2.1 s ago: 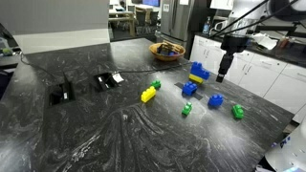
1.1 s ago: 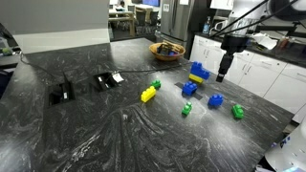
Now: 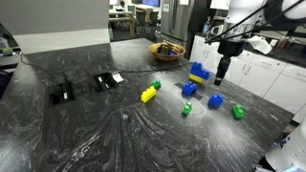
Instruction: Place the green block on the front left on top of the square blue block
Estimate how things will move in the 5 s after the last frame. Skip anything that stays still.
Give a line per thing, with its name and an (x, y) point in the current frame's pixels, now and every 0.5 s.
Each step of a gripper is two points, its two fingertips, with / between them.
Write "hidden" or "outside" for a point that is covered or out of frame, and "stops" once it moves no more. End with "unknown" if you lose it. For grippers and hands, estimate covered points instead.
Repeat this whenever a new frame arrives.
gripper: (219, 76)/(217, 84) (208, 81)/(205, 91) (207, 82)/(204, 92) (198, 91)/(192, 100) (198, 98)/(189, 106) (196, 100)/(187, 108) (194, 100)/(187, 109) (192, 102)/(187, 112) (191, 102)/(185, 111) (190, 101)/(184, 110) (188, 103)/(184, 109)

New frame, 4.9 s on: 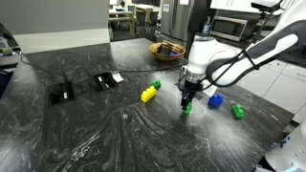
green block: (187, 109) (186, 107) (187, 94) (190, 80) (192, 82) (194, 84) stops
gripper: (189, 102)/(184, 109) (187, 102)/(183, 108) (188, 90)/(183, 96) (193, 76)/(186, 80) (200, 77)/(192, 80) (200, 82)/(192, 85) (199, 82)/(192, 85) stops

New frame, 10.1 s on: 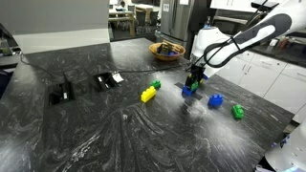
gripper: (197, 84)/(189, 90) (196, 82)/(188, 88) (195, 76)/(187, 82) (195, 69)/(187, 74) (194, 70)/(186, 73) (192, 73)/(189, 74) (197, 75)/(197, 75) (199, 76)/(199, 76) (198, 78)/(198, 78) (194, 81)/(194, 81) (192, 83)/(192, 83)

